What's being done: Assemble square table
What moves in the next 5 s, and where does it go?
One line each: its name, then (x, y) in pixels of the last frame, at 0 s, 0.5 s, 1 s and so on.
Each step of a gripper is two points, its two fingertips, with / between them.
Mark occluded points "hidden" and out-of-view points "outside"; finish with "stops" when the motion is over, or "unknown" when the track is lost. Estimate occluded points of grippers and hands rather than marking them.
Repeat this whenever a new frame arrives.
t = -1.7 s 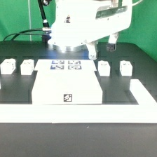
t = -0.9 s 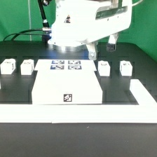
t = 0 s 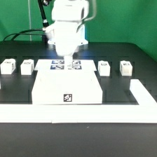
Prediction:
white square tabletop: (67, 85) (67, 86) (67, 86) (64, 87) (76, 89) (100, 94) (104, 95) stops
gripper: (68, 67)/(72, 60) (66, 82)/(66, 73) (65, 79)/(65, 76) (65, 78)/(65, 77) (71, 79)/(71, 78) (99, 84)/(99, 83) (101, 86)/(101, 85) (101, 89)/(100, 83) (102, 91)/(100, 81) (102, 85)/(102, 75) (122, 60)/(131, 54)

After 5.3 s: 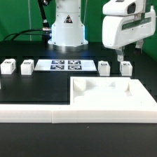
white table leg: (126, 68) (126, 68) (126, 68) (126, 68) (126, 68) (126, 68) (126, 68) (128, 68) (128, 68) (127, 52) (130, 40)
gripper: (124, 60)/(137, 55) (125, 59)/(144, 56) (124, 61)/(145, 60) (115, 61)/(137, 61) (117, 61)/(138, 62) (119, 64)/(139, 65) (120, 66)/(140, 68) (124, 67)/(135, 68) (125, 67)/(134, 68) (123, 55)/(132, 55) (125, 40)/(135, 40)

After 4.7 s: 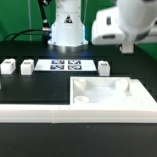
white table leg: (127, 46) (132, 36) (135, 33) (136, 35) (136, 37) (136, 49) (137, 68) (138, 74) (137, 81) (136, 83) (135, 85)
gripper: (122, 41)/(132, 40) (125, 38)/(135, 37) (134, 30)/(146, 28) (130, 34)/(143, 32) (129, 33)/(144, 31) (129, 55)/(142, 53) (133, 65)/(146, 63) (131, 73)/(144, 71) (129, 79)/(142, 77) (129, 83)/(142, 81) (128, 82)/(141, 81)

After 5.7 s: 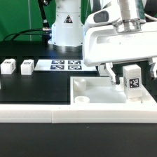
white table leg: (133, 84) (133, 84) (133, 84) (133, 84) (133, 84) (134, 84) (136, 84) stops
gripper: (120, 83)/(149, 80) (119, 83)/(149, 79) (114, 72)/(145, 68) (125, 71)/(156, 67) (124, 76)/(156, 71) (127, 80)/(152, 77) (129, 79)/(145, 79) (129, 79)/(142, 81) (130, 78)/(138, 82) (131, 78)/(133, 83) (131, 76)/(140, 84)

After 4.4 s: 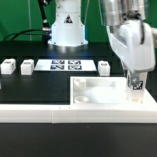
gripper: (130, 78)/(133, 83) (132, 78)/(135, 83) (129, 75)/(150, 82) (122, 79)/(154, 79) (130, 80)/(148, 80) (131, 80)/(145, 81) (136, 79)/(141, 84) (135, 77)/(145, 87) (129, 78)/(153, 83) (121, 83)/(152, 83) (127, 84)/(145, 84)

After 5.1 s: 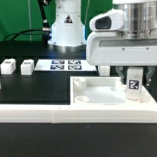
gripper: (129, 84)/(143, 84) (132, 82)/(144, 85) (137, 83)/(141, 88) (130, 80)/(151, 87) (121, 81)/(152, 84) (127, 82)/(146, 82) (131, 80)/(144, 83) (136, 80)/(142, 85) (133, 79)/(143, 87) (123, 80)/(151, 87) (122, 83)/(153, 82)

